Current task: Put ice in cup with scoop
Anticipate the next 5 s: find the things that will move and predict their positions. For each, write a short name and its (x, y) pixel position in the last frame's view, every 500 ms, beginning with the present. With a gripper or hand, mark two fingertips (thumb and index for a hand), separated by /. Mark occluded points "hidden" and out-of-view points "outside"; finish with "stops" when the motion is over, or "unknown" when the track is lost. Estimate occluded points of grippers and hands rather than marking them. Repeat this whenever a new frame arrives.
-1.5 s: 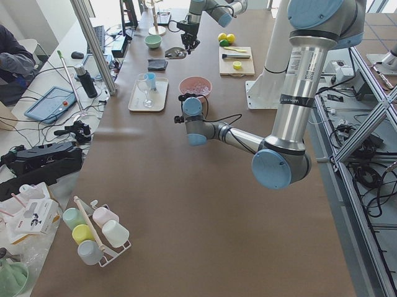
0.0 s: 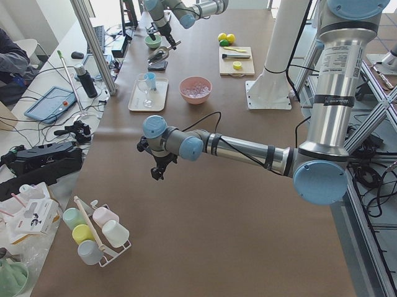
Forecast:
metal scoop: (162, 53) (163, 55) (162, 57) (161, 55) (163, 48) (171, 36) (178, 26) (182, 34) (186, 41) (190, 48) (192, 51)
person's hand: outside outside outside outside outside outside (11, 71)/(13, 77) (15, 76)/(16, 83) stops
robot's left gripper: (161, 171)/(174, 158) (164, 201)/(171, 180) (173, 219)/(174, 196) (175, 221)/(173, 198) (175, 221)/(173, 198) (174, 220)/(171, 197) (173, 218)/(171, 195) (176, 219)/(173, 196) stops
robot's right gripper: (173, 49)/(172, 47) (177, 46)/(176, 45) (175, 47)/(174, 45) (173, 46)/(172, 44) (174, 42)/(173, 40) (181, 31)/(180, 29) (190, 24)/(189, 22) (193, 30)/(193, 28) (197, 43)/(198, 42) (202, 50)/(203, 49) (202, 52)/(202, 50)

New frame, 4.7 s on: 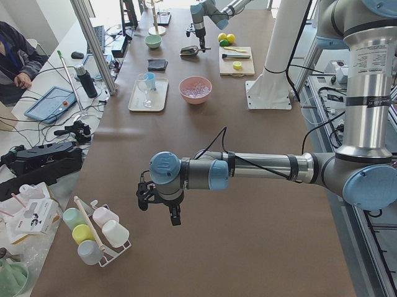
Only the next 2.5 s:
person's hand: (16, 78)/(18, 86) (14, 75)/(16, 82) (11, 72)/(14, 78) (9, 65)/(12, 70) (6, 58)/(9, 63) (4, 58)/(8, 62)
robot's right gripper: (203, 51)/(203, 50) (202, 52)/(202, 48) (195, 41)/(195, 35) (189, 17)/(187, 11) (194, 2)/outside (196, 1)/outside

